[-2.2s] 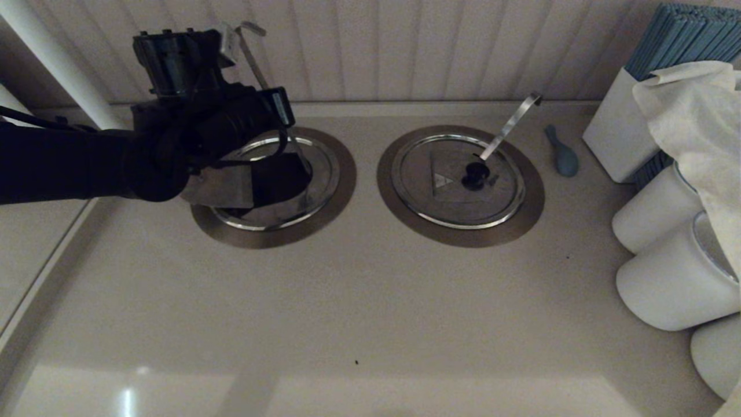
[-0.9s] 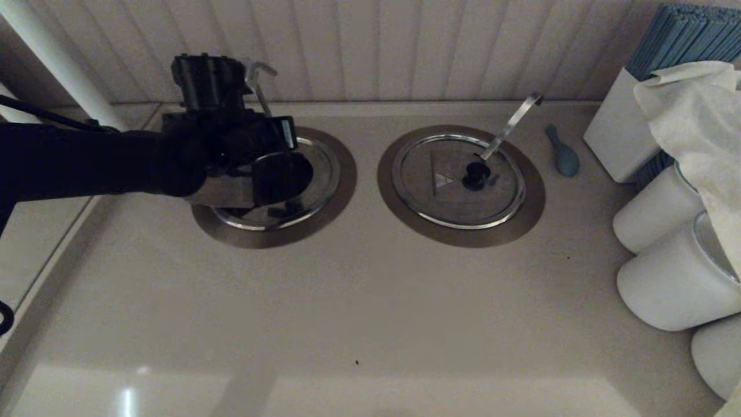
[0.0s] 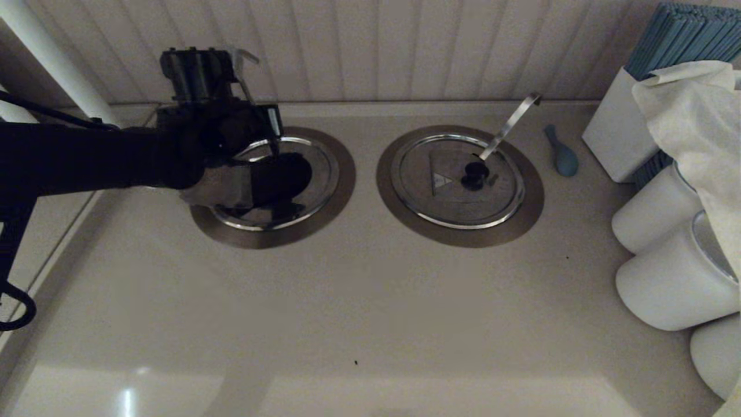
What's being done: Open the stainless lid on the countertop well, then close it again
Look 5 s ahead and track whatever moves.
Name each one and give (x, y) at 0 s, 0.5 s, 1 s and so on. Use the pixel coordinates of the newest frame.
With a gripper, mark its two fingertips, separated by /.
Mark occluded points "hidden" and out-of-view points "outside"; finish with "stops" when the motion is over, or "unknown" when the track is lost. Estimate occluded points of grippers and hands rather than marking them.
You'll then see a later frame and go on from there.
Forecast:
metal ladle with hooked handle: (262, 119) (274, 126) (267, 133) (259, 134) (275, 129) (308, 129) (326, 139) stops
robot's left gripper: (261, 114)/(264, 114) (288, 128)/(290, 128) (285, 147)/(288, 147) (260, 130)/(263, 130) (270, 137)/(280, 138) (260, 131)/(297, 130) (234, 116)/(283, 113) (174, 127)/(235, 127) (149, 144)/(215, 140) (165, 191)/(219, 162) (155, 183)/(211, 157)

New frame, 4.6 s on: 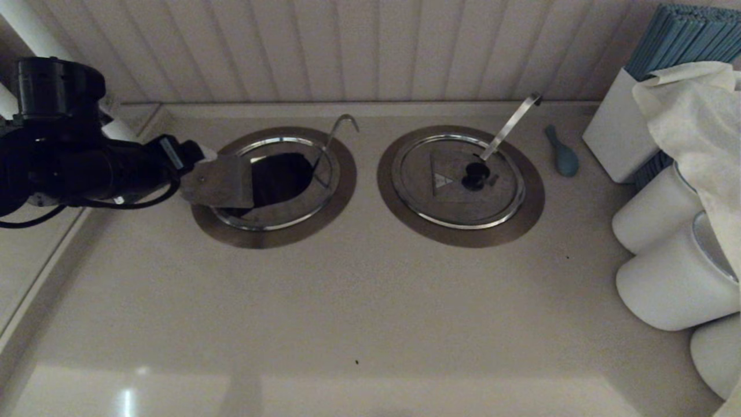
stainless hinged lid with black knob: (262, 182) (262, 182) (262, 181) (267, 180) (281, 178) (291, 176) (289, 176) (286, 177) (281, 179) (274, 181) (267, 182)
metal ladle with hooked handle: (329, 142) (329, 142) (329, 142) (332, 144) (343, 147) (350, 149) (349, 149) (346, 148) (342, 149) (337, 149) (331, 148)
robot's left gripper: (160, 185)/(214, 156) (158, 186)/(213, 160) (165, 182)/(218, 156) (190, 175)/(239, 148) (192, 168)/(240, 139) (200, 151)/(249, 118) (273, 171)/(318, 145) (289, 191)/(332, 169) (278, 190)/(324, 170) (269, 197)/(316, 177) (262, 196)/(309, 177)

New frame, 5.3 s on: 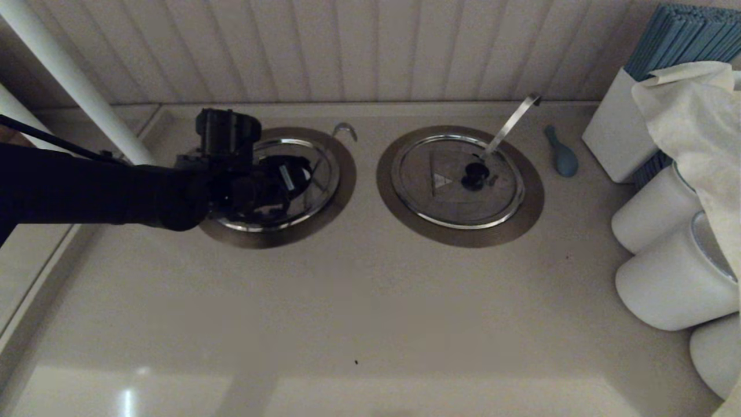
robot's left gripper: (260, 198)/(307, 180) (256, 190)/(304, 169) (246, 163)/(294, 135) (135, 133)/(166, 84) (139, 161)/(160, 113) (170, 171)/(193, 130) (182, 176)/(207, 137) (185, 169)/(209, 130) (195, 166)/(220, 126) (197, 156)/(222, 114) (219, 157)/(245, 114)

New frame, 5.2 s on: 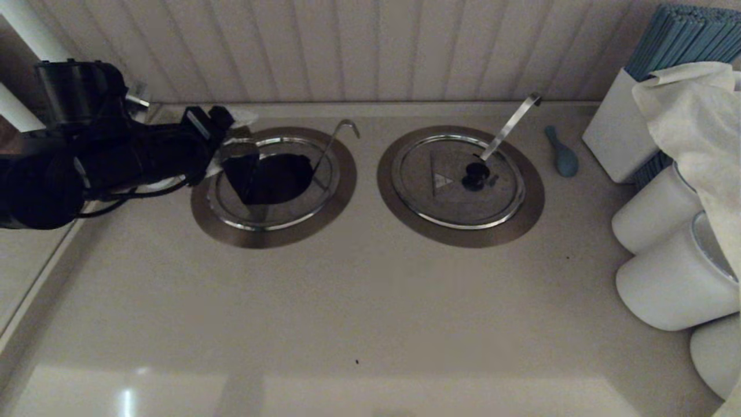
metal ladle with hooked handle: (330, 145) (330, 145) (330, 145) (330, 145) (330, 145) (330, 145) (330, 145) (327, 136) (324, 129) (321, 125) (317, 121)
robot's left gripper: (232, 160)/(259, 117) (248, 161)/(277, 118) (260, 143)/(299, 113) (285, 134)/(326, 138) (287, 142)/(324, 148) (291, 146)/(327, 155) (300, 146)/(337, 155) (295, 138)/(335, 145) (291, 132)/(331, 137) (286, 131)/(327, 134) (280, 130)/(322, 131)

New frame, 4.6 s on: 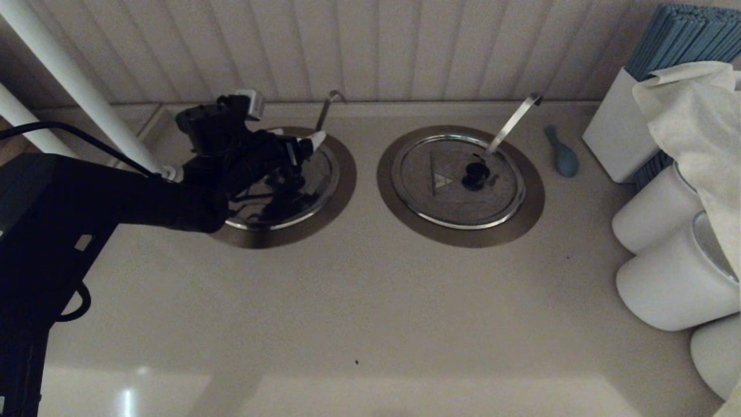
robot's left gripper: (284, 131)/(326, 134) (281, 131)/(323, 131) (292, 136)/(333, 137) (280, 132)/(323, 131) (266, 115)/(295, 109) (193, 96)/(195, 96) outside outside outside outside outside

